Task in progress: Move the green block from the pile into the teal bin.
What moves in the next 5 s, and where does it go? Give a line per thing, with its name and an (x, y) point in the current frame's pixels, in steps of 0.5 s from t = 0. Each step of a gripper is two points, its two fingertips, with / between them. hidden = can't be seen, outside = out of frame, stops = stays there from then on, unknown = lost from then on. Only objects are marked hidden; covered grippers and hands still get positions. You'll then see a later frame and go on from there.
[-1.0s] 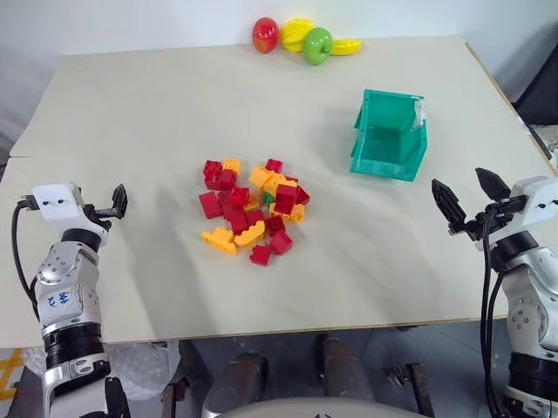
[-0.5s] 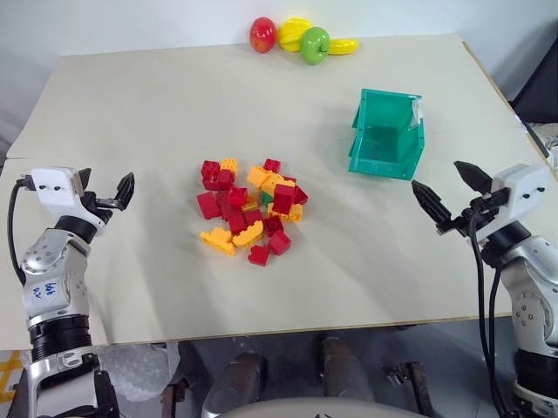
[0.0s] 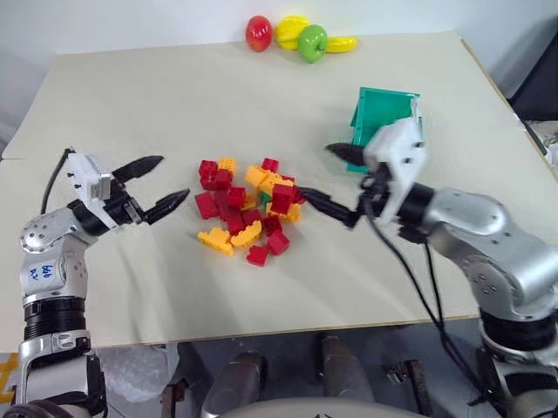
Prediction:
green block: (265, 197) (255, 199) hidden hidden (246, 198) (247, 202) (254, 204) (255, 204) (249, 203) stops
red and yellow stacked block: (282, 190) hidden hidden hidden (289, 141) (295, 141) (300, 141) (302, 142) (296, 141) (294, 140) (288, 140)
long red block: (294, 193) hidden hidden hidden hidden (310, 192) (315, 193) (317, 193) hidden hidden hidden
long yellow block: (283, 212) (272, 212) (266, 211) (264, 210) (257, 221) (248, 242) (252, 242) (254, 241) (250, 242) (248, 242) (243, 243)
small red block: (257, 255) (248, 256) (244, 255) (242, 256) (241, 261) (238, 282) (241, 282) (243, 280) (240, 282) (237, 282) (234, 284)
small red block: (277, 243) (267, 243) (263, 243) (262, 242) (265, 247) (270, 255) (273, 255) (275, 254) (271, 255) (269, 255) (265, 256)
small yellow block: (256, 176) (240, 177) (225, 174) (228, 168) (230, 164) (236, 164) (240, 163) (242, 163) (237, 163) (235, 163) (229, 164)
left gripper: (189, 190)/(164, 158) (190, 228)/(179, 186) (186, 229)/(175, 185) (189, 224)/(176, 181) (190, 220)/(175, 177) (190, 222)/(177, 179) (192, 226)/(181, 184) (192, 227)/(182, 184) (193, 233)/(183, 192) (187, 236)/(176, 192) (186, 236)/(174, 192)
right gripper: (297, 188)/(326, 147) (255, 207)/(249, 181) (236, 201)/(231, 182) (249, 205)/(245, 183) (253, 214)/(251, 186) (268, 212)/(281, 184) (365, 223)/(381, 182) (339, 220)/(357, 177) (234, 210)/(243, 181) (235, 215)/(237, 188) (243, 210)/(245, 192)

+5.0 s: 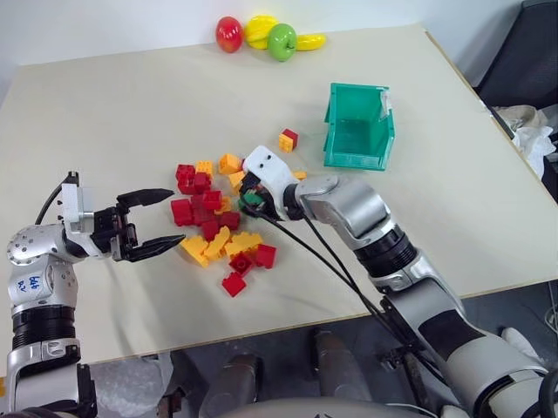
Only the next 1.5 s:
green block: (250, 202) (340, 139) (350, 140) (353, 144)
left gripper: (186, 236)/(174, 192) (237, 205)/(214, 168) (273, 186)/(249, 150) (244, 178)/(219, 144)
right gripper: (243, 210)/(245, 192) (330, 148)/(345, 130) (351, 125)/(376, 101) (349, 167)/(369, 133)

